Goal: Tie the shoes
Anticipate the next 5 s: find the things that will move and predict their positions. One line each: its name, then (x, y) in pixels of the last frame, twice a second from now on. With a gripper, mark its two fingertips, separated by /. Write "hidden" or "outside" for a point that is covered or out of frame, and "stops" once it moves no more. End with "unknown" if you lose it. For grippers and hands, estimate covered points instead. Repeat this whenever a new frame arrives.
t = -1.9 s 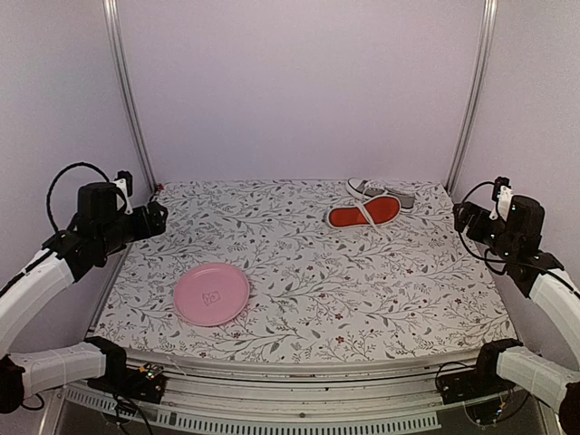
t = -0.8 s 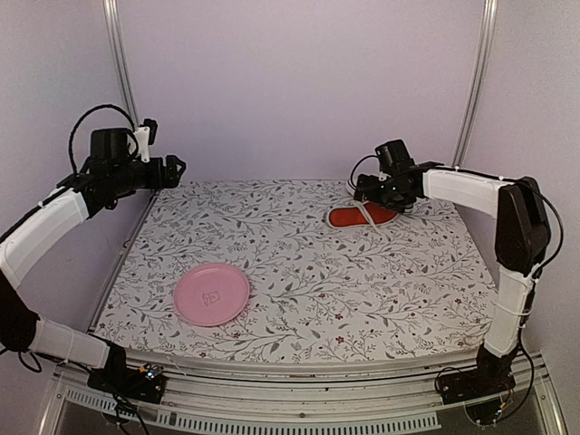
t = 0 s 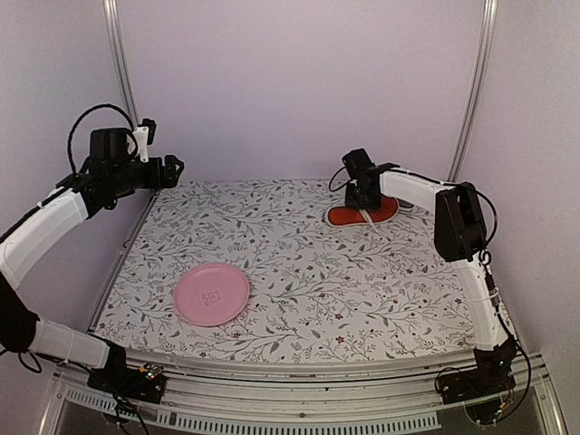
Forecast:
gray sneaker with white laces: (362, 211) (363, 216) (367, 227) (368, 235) (362, 239) (349, 244) (335, 250) (330, 271) (329, 277) stops
robot's left gripper: (152, 166)/(183, 166) (151, 166)/(183, 167) (152, 168)/(183, 169) (230, 185)/(255, 195) (315, 216)/(333, 227) (331, 234)/(341, 241) (315, 249)/(316, 249) (310, 295)/(333, 301) (307, 272)/(327, 275) (313, 257)/(326, 261) (321, 268)/(328, 271)
robot's right gripper: (353, 202)/(367, 204) (359, 204)/(360, 204) (384, 226)/(385, 226) (388, 234)/(400, 237) (401, 232)/(426, 244) (421, 228)/(445, 243) (397, 236)/(419, 247) (367, 254)/(387, 264) (365, 264)/(383, 272) (351, 280)/(364, 282) (361, 273)/(374, 277)

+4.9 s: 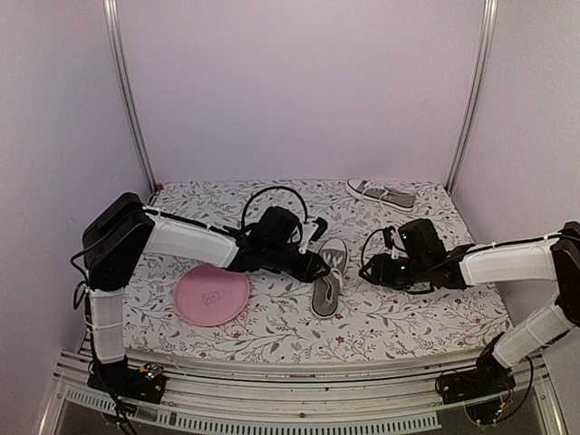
robot's left gripper: (320, 267)/(328, 271) (323, 271)/(324, 271) (323, 272)/(323, 272) (314, 269)/(320, 272) (315, 236)/(332, 246) (305, 248)/(324, 256) (289, 246)/(310, 251) (288, 248)/(309, 254) (289, 248)/(311, 255) (317, 244)/(335, 254) (324, 258)/(334, 265)
robot's right gripper: (359, 273)/(373, 277) (363, 263)/(377, 266) (364, 268)/(377, 270) (366, 269)/(367, 269) (354, 201)/(354, 202) (357, 231)/(371, 234) (359, 260)/(372, 262) (362, 267)/(368, 268) (360, 242)/(361, 242) (343, 201)/(344, 202) (338, 194)/(339, 195)

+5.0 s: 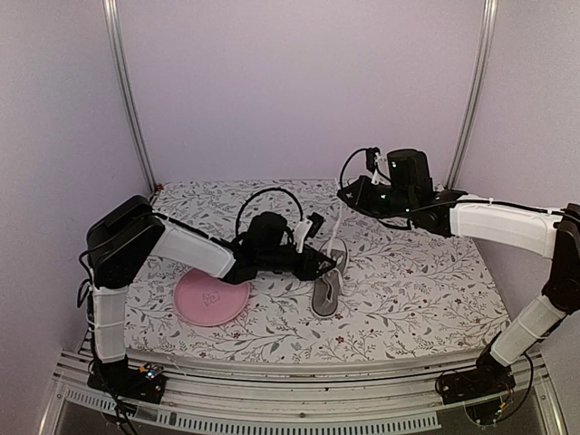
robot's left gripper: (325, 258)/(334, 264) (325, 260)/(325, 260) (318, 261)/(318, 261) (314, 262)/(314, 262) (312, 262)/(313, 262) (316, 257)/(316, 257) (330, 252)/(330, 252) (330, 257)/(331, 258) (331, 253)/(334, 255) (335, 248)/(338, 251) (327, 258)/(328, 258)
robot's right gripper: (338, 194)/(338, 195) (332, 196)/(333, 197) (322, 217)/(348, 223) (354, 269)/(381, 272) (353, 281)/(370, 283) (366, 271)/(367, 271) (357, 208)/(358, 208) (339, 200)/(340, 201) (335, 201)/(336, 201) (331, 194)/(332, 194) (316, 203)/(317, 203)

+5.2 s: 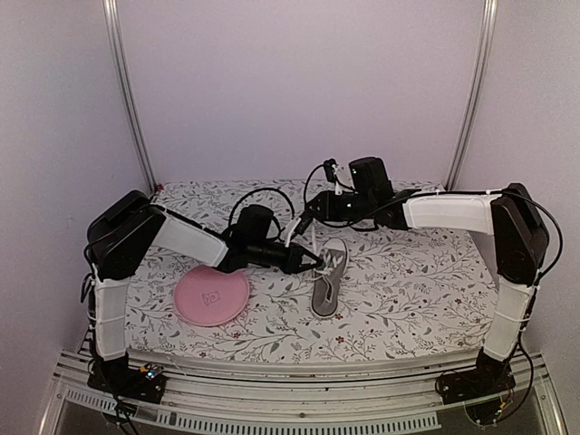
robot's left gripper: (320, 263)/(321, 263) (321, 257)/(321, 258) (321, 253)/(321, 253) (318, 254)/(318, 254) (318, 254)/(319, 254) (318, 253)/(318, 253) (325, 246)/(326, 246) (326, 247)/(328, 247) (309, 262)/(317, 265) (311, 262)/(315, 263) (314, 258)/(314, 258)
robot's right gripper: (306, 207)/(313, 208) (338, 235)/(351, 234) (325, 253)/(335, 246) (318, 259)/(327, 251) (312, 255)/(316, 251) (332, 242)/(333, 241) (342, 247)/(342, 246) (329, 245)/(329, 245) (325, 242)/(325, 242) stops

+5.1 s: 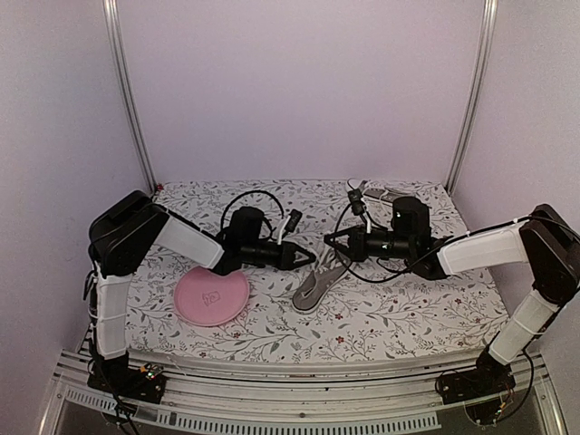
robot's left gripper: (313, 258)/(313, 258) (309, 262)/(309, 262) (306, 268)/(306, 268) (306, 270)/(306, 270) (307, 268)/(307, 268) (307, 268)/(307, 267) (309, 275)/(309, 275) (291, 286)/(299, 285) (305, 309)/(308, 309) (304, 294)/(307, 296) (303, 277)/(312, 284)
robot's right gripper: (325, 240)/(325, 240) (322, 242)/(322, 242) (315, 242)/(316, 241) (308, 246)/(309, 246) (308, 265)/(308, 264) (313, 276)/(314, 275) (310, 266)/(311, 265) (313, 266)/(314, 265) (318, 269)/(319, 268) (324, 273)/(325, 272) (324, 271)/(325, 270)

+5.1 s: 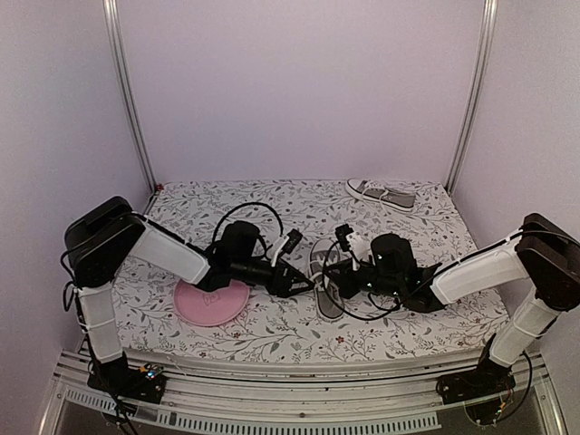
robot's left gripper: (304, 279)/(312, 286) (309, 288)/(309, 289) (311, 280)/(311, 280) (313, 283)/(313, 283) (314, 280)/(314, 280) (307, 273)/(318, 279) (307, 267)/(314, 270) (313, 266)/(318, 269) (318, 265)/(321, 267) (316, 270)/(316, 270) (319, 266)/(319, 266)
robot's right gripper: (324, 271)/(324, 270) (323, 272)/(323, 272) (323, 286)/(324, 286) (320, 276)/(321, 276) (321, 274)/(322, 274) (329, 256)/(329, 256) (332, 257)/(333, 257) (333, 260)/(334, 260) (332, 260)/(333, 260) (330, 262)/(331, 262) (326, 277)/(327, 277)

